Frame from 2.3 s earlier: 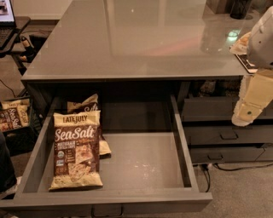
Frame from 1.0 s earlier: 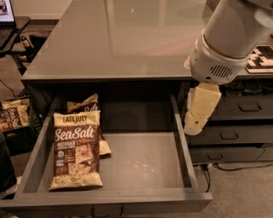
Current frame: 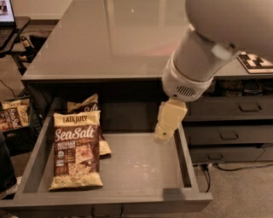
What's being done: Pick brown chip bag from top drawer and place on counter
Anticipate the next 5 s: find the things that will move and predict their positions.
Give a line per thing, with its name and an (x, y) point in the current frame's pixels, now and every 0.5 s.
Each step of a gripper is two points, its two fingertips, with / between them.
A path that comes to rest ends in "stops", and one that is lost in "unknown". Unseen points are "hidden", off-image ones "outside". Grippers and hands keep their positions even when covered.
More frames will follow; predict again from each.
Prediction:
robot gripper: (161, 141)/(165, 78) (153, 145)/(159, 83) (137, 148)/(144, 89) (119, 150)/(128, 92) (107, 148)/(116, 91) (84, 149)/(93, 100) (76, 150)/(84, 104) (73, 150)/(82, 105) (70, 149)/(79, 106) (67, 148)/(76, 107) (67, 147)/(74, 107)

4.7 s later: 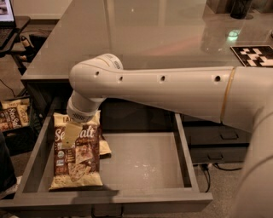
brown Sea Salt chip bag: (76, 150) (76, 150) (76, 150) (76, 152) (75, 154) (74, 157) (74, 158) (78, 156) (81, 155) (92, 140) (93, 133)
robot gripper: (67, 147)/(75, 107) (67, 147)/(74, 107) (68, 148)/(75, 109) (69, 149)/(74, 112) (70, 145)/(74, 119) (72, 139)/(73, 129) (73, 137)/(73, 133) (78, 136)/(80, 132) (84, 135)/(86, 130) (91, 127)/(93, 123) (92, 122)/(93, 117)

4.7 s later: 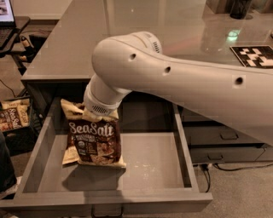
brown Sea Salt chip bag: (93, 136) (93, 131) (97, 116) (101, 98) (104, 87) (108, 61) (113, 41) (115, 30) (112, 31) (108, 33) (105, 36)
robot gripper: (92, 124)/(93, 120) (92, 120)/(93, 116) (94, 104)/(96, 99) (98, 85)/(99, 80) (101, 70)/(102, 65) (104, 42)/(105, 37) (108, 18)/(109, 13) (110, 6)/(111, 1) (107, 8)/(108, 4) (102, 12)/(103, 7) (99, 15)/(100, 10)

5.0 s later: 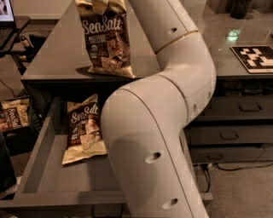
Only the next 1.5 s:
robot gripper: (99, 15)/(100, 10) (98, 17)/(101, 6) (96, 19)/(101, 3) (96, 21)/(102, 0)

